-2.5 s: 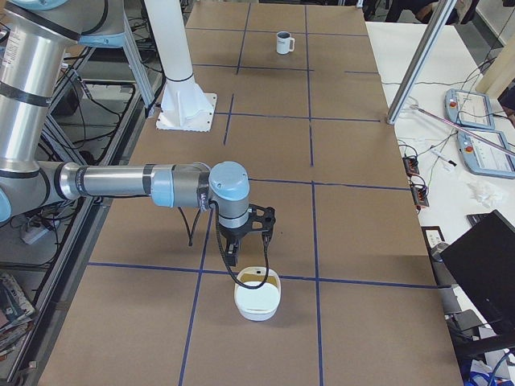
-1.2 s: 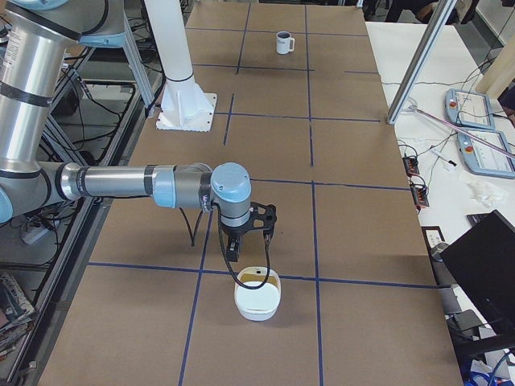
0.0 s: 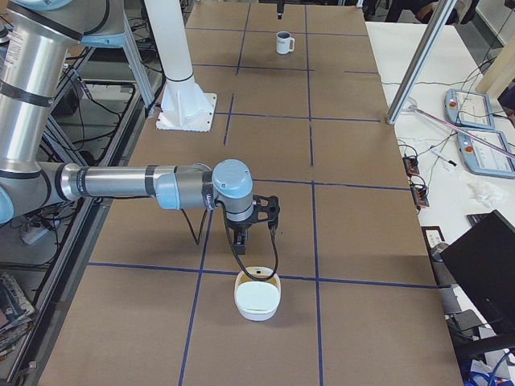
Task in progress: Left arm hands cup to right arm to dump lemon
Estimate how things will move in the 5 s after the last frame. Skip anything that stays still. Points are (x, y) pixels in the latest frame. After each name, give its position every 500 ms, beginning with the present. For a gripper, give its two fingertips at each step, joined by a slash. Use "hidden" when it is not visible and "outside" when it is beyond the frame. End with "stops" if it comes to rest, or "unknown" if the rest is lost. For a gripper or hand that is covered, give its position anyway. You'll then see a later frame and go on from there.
white mug: (284, 43) (284, 43) (284, 43) (284, 44) (284, 47) (287, 53) (289, 60) (289, 66) (290, 73) (284, 78) (277, 82)
robot's left gripper: (281, 15)/(279, 21) (286, 25)/(283, 31) (285, 32)/(282, 38) (284, 38)/(283, 40) (288, 38)/(288, 38) (293, 39)/(293, 39) (284, 54)/(284, 54) (286, 61)/(286, 62) (286, 66)/(286, 66) (277, 71)/(278, 71) (270, 75)/(271, 75)
robot's right gripper: (244, 221)/(242, 249) (243, 220)/(243, 247) (243, 219)/(243, 246) (243, 219)/(243, 246) (249, 206)/(252, 232) (264, 173)/(269, 195) (278, 139)/(285, 159) (272, 113)/(279, 128) (260, 91)/(267, 104) (264, 85)/(270, 96) (264, 84)/(270, 95)

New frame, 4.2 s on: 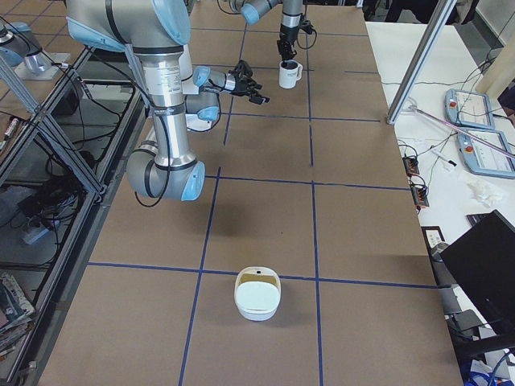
white mug: (290, 75) (281, 79) (275, 82) (272, 85) (269, 85) (267, 85) (265, 84) (263, 83) (263, 81) (280, 106) (298, 133)
robot's left gripper: (284, 67)/(284, 68) (274, 72)/(275, 73) (269, 76)/(270, 76) (265, 77)/(265, 78) (262, 79)/(262, 79) (259, 78)/(260, 78) (258, 77)/(259, 78) (254, 68)/(261, 74) (262, 54)/(271, 60) (271, 45)/(280, 51) (273, 46)/(282, 51)
robot's right gripper: (261, 89)/(268, 101) (264, 84)/(271, 95) (263, 84)/(269, 95) (261, 83)/(268, 94) (261, 83)/(267, 95) (262, 86)/(268, 96) (263, 88)/(268, 98) (261, 88)/(266, 97) (262, 86)/(267, 96) (276, 93)/(279, 106) (296, 132)/(297, 148)

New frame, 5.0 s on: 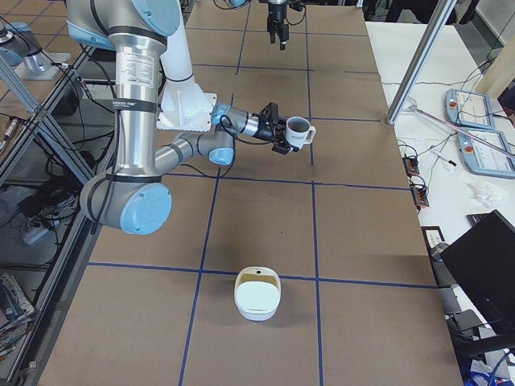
white mug: (299, 133) (286, 173) (273, 213) (261, 253) (256, 258) (255, 257) (255, 255) (254, 253) (264, 245) (276, 232) (284, 190)
robot's right gripper: (296, 132)/(297, 148) (296, 165)/(293, 187) (276, 221)/(271, 244) (266, 238)/(259, 255) (266, 245)/(258, 252) (269, 242)/(261, 242) (264, 244)/(256, 238) (265, 245)/(257, 235) (272, 242)/(263, 234) (288, 221)/(280, 225) (313, 170)/(306, 188)

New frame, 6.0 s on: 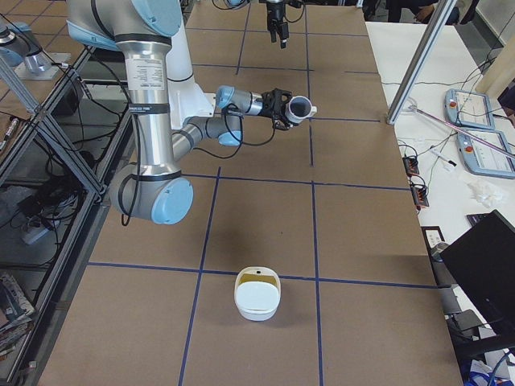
white mug: (299, 109) (285, 97) (276, 93) (273, 93) (273, 91) (273, 90) (273, 89) (272, 87) (271, 86) (270, 83) (278, 69)
robot's left gripper: (275, 46)/(284, 52) (278, 55)/(287, 59) (278, 60)/(287, 67) (273, 67)/(281, 76) (265, 74)/(270, 83) (264, 77)/(267, 82) (264, 77)/(267, 82) (265, 78)/(266, 81) (265, 78)/(265, 79) (264, 74)/(265, 75) (272, 62)/(272, 62)
robot's right gripper: (295, 101)/(294, 119) (281, 94)/(281, 108) (275, 96)/(276, 108) (274, 96)/(275, 107) (274, 93)/(275, 104) (275, 93)/(276, 104) (274, 91)/(275, 103) (273, 91)/(274, 102) (271, 91)/(272, 103) (269, 99)/(270, 111) (272, 98)/(273, 110)

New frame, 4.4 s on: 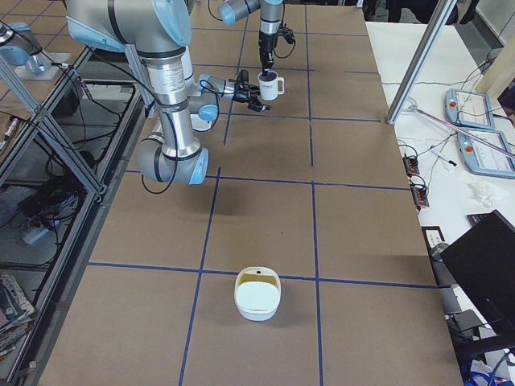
white mug: (270, 85) (277, 70) (285, 56) (290, 44) (285, 40) (281, 37) (282, 42) stops
robot's left gripper: (264, 75)/(265, 76) (271, 64)/(271, 64) (283, 46)/(283, 46) (288, 34)/(288, 34) (283, 29)/(283, 30) (278, 31)/(278, 31) (280, 35)/(280, 35) (280, 33)/(281, 36) (290, 10)/(291, 17) (290, 0)/(289, 7) outside/(282, 2)
robot's right gripper: (269, 98)/(270, 110) (271, 99)/(272, 111) (278, 107)/(281, 120) (280, 122)/(283, 137) (281, 134)/(283, 150) (283, 141)/(285, 159) (284, 140)/(286, 159) (286, 140)/(287, 159) (290, 142)/(290, 163) (280, 179)/(284, 202) (255, 223)/(255, 249)

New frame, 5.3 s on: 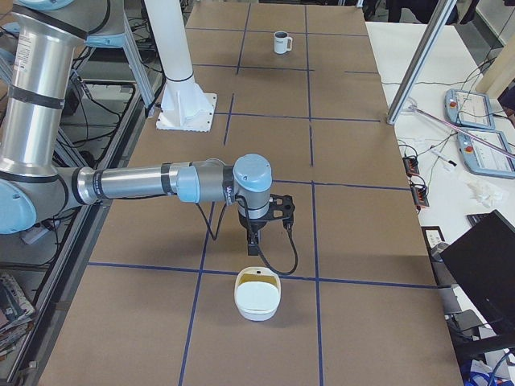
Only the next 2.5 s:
robot's right gripper: (254, 223)/(253, 250) (250, 225)/(248, 252) (247, 229)/(244, 257) (247, 228)/(244, 255) (250, 223)/(248, 250) (251, 223)/(249, 250)

